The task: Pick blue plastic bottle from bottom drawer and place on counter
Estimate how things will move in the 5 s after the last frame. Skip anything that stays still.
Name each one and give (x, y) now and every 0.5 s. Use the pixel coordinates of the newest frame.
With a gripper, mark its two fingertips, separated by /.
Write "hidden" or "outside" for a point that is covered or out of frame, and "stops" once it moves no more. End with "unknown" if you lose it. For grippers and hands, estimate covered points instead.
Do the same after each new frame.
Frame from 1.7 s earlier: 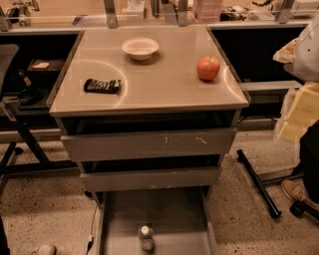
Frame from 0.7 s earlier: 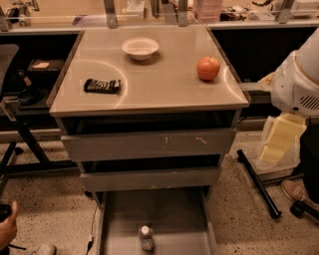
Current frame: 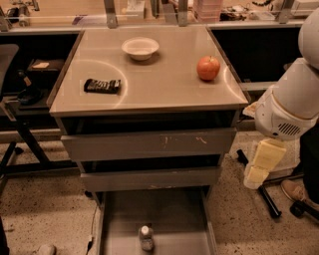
robot gripper: (250, 186)/(243, 113) (221, 217)/(222, 148) (204, 235)/(207, 172) (194, 246)/(197, 186) (185, 252)/(191, 196) (177, 253)/(184, 205) (173, 253)/(181, 211) (168, 253)/(175, 217) (156, 253)/(165, 211) (154, 253)/(165, 209) (152, 253)/(163, 210)

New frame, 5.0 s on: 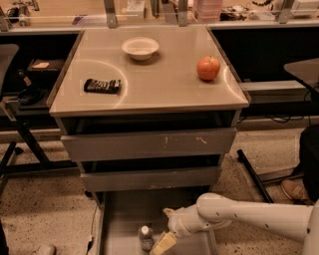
clear plastic bottle with white cap: (146, 238) (146, 238) (146, 238) (146, 238) (146, 238) (146, 238) (146, 239) (145, 241) (145, 238) (146, 231) (149, 219)
robot gripper: (152, 253)/(163, 210) (149, 253)/(160, 210) (146, 253)/(157, 211) (144, 253)/(155, 213) (142, 253)/(152, 215) (138, 251)/(147, 218) (137, 246)/(144, 223) (137, 242)/(142, 227) (136, 238)/(143, 223) (137, 230)/(144, 216) (139, 220)/(147, 204)

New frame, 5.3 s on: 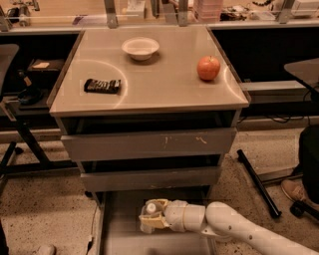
clear plastic bottle with white cap: (149, 217) (148, 211) (147, 197) (146, 188) (146, 179) (150, 163) (155, 140) (160, 123) (163, 114) (172, 86) (177, 66)
robot gripper: (139, 218)/(147, 202) (137, 211)/(145, 195) (134, 198)/(143, 180) (132, 190)/(141, 171) (130, 181)/(140, 161) (133, 167)/(143, 146) (137, 145)/(149, 122) (140, 127)/(154, 103) (143, 119)/(157, 94) (154, 89)/(169, 62) (160, 66)/(177, 40)

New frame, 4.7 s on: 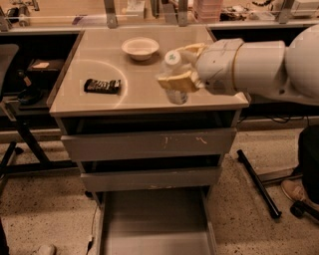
clear plastic bottle with white cap: (175, 77) (178, 61) (171, 52) (162, 50) (159, 53) (156, 57) (155, 60) stops
robot gripper: (157, 79)/(174, 51) (162, 59)/(179, 34) (157, 46)/(171, 26) (149, 41)/(161, 24) (146, 43)/(158, 28) (143, 46)/(155, 31) (142, 48)/(154, 34) (141, 50)/(153, 36) (141, 50)/(153, 36) (142, 51)/(152, 36) (146, 54)/(149, 36)

